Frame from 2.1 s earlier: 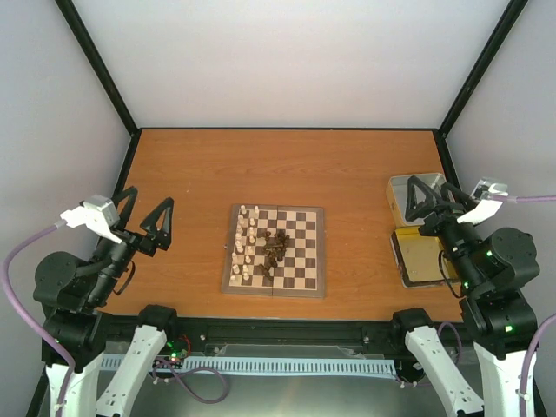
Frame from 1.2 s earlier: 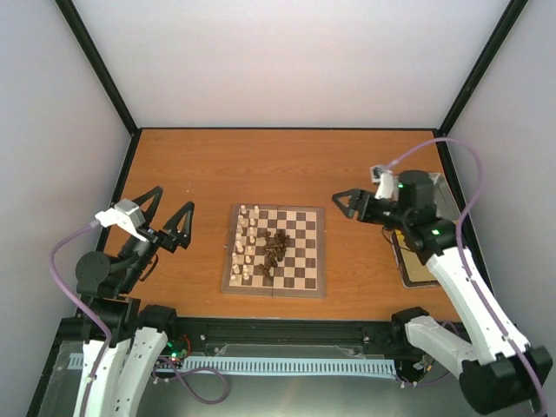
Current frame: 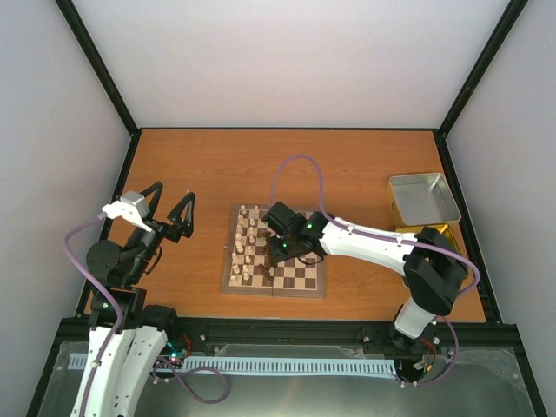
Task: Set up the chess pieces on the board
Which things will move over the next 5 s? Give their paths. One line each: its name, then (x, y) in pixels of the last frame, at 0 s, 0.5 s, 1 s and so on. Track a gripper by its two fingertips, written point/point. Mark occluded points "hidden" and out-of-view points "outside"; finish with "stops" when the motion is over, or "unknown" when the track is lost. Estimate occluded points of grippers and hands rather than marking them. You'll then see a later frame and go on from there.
robot's left gripper: (160, 183)/(193, 193) (161, 183)/(193, 192) (161, 183)/(193, 192) (160, 182)/(192, 191) (214, 207)/(231, 207) (253, 233)/(259, 231) (259, 237)/(262, 236) (260, 237)/(262, 236) (253, 232)/(259, 231) (209, 199)/(225, 200) (188, 190)/(211, 191)
robot's right gripper: (272, 252)/(283, 249) (276, 254)/(282, 252) (277, 250)/(280, 248) (274, 248)/(278, 246) (277, 253)/(280, 250) (272, 244)/(274, 240) (270, 245)/(272, 242) (268, 246)/(270, 243) (275, 237)/(278, 234) (299, 237)/(303, 236) (296, 239)/(300, 238)

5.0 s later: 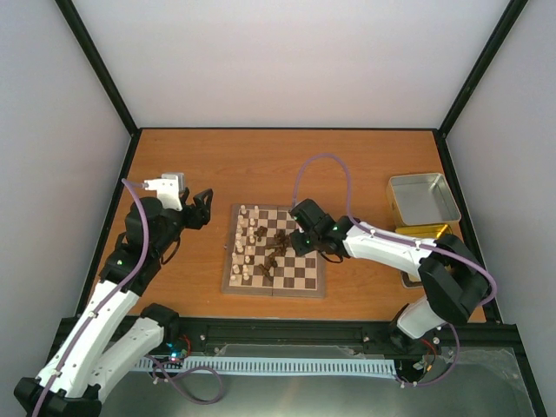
robot's left gripper: (189, 190)/(212, 191) (189, 190)/(212, 192) (189, 191)/(212, 192) (189, 191)/(212, 193) (189, 191)/(212, 193) (188, 191)/(212, 193) (188, 191)/(212, 193) (188, 191)/(212, 193) (188, 191)/(212, 192) (187, 182)/(212, 181) (184, 174)/(209, 172)

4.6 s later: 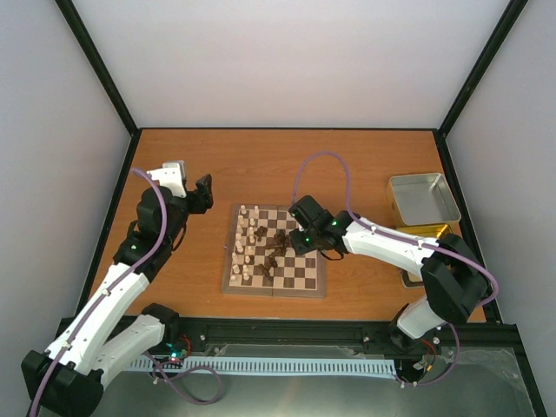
tall dark chess piece: (288, 240) (290, 239) (291, 242) (293, 244) (294, 244) (293, 243) (293, 243) hidden hidden hidden (311, 240)
robot's left gripper: (185, 178)/(210, 176) (184, 173)/(209, 172) (184, 174)/(210, 172) (185, 174)/(211, 172) (184, 174)/(210, 172) (183, 174)/(209, 172) (183, 175)/(209, 173) (183, 175)/(209, 173) (183, 175)/(209, 173) (185, 176)/(213, 174) (173, 185)/(203, 184)
robot's right gripper: (297, 241)/(300, 240) (299, 239)/(303, 237) (299, 244)/(302, 243) (300, 249)/(304, 247) (297, 250)/(308, 247) (295, 247)/(306, 244) (298, 249)/(305, 247) (309, 240)/(313, 239) (308, 237)/(313, 236) (300, 217)/(317, 215) (281, 231)/(294, 229)

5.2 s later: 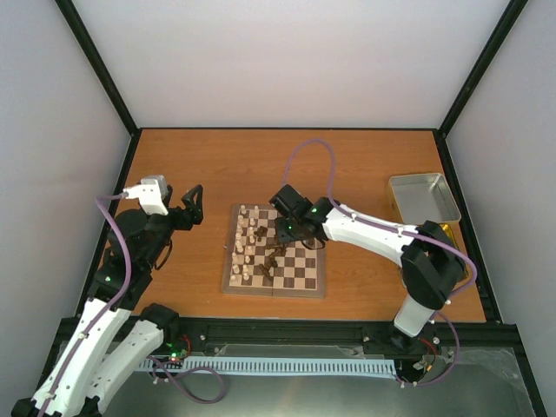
robot's left gripper: (172, 187)/(202, 187) (174, 192)/(204, 191) (176, 193)/(206, 192) stops
robot's right gripper: (279, 233)/(292, 230) (278, 234)/(285, 233) (280, 233)/(283, 233) (283, 227)/(286, 226) (304, 216)/(306, 215) (310, 221)/(313, 221) (309, 222)/(313, 221) (305, 215)/(317, 214) (283, 221)/(294, 219) (275, 229)/(284, 227) (277, 230)/(280, 229)

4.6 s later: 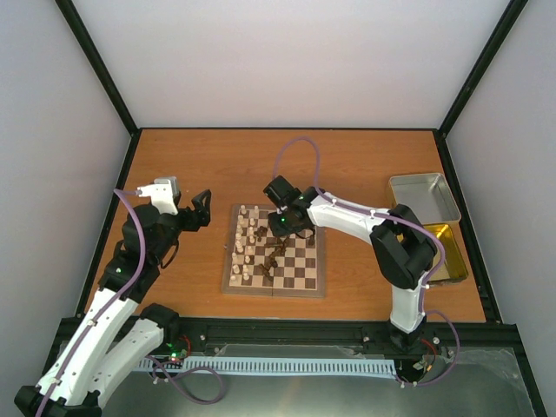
robot's right gripper: (276, 230)/(283, 228) (278, 228)/(281, 228) (290, 218)/(293, 218) (296, 212)/(299, 212) (296, 211)/(301, 211) (296, 211)/(306, 210) (267, 210)/(280, 207) (254, 226)/(266, 221) (255, 229)/(264, 225) (261, 226)/(264, 224) (271, 221)/(274, 220)

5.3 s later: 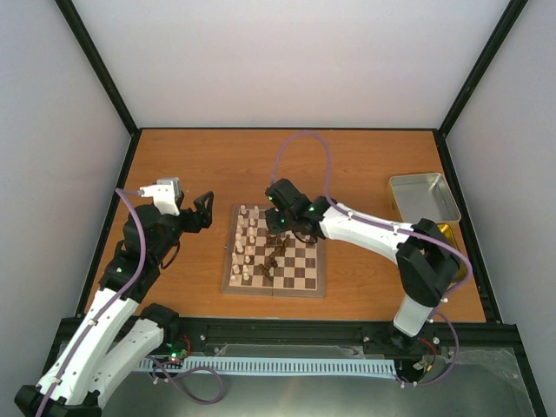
robot's right gripper: (272, 219)/(275, 218) (289, 219)/(292, 219) (294, 225)/(297, 224) (295, 224)/(299, 224) (295, 221)/(299, 221) (293, 220)/(301, 220) (294, 212)/(305, 212) (265, 234)/(276, 232) (265, 236)/(274, 236) (266, 233)/(271, 233) (268, 227)/(272, 227)

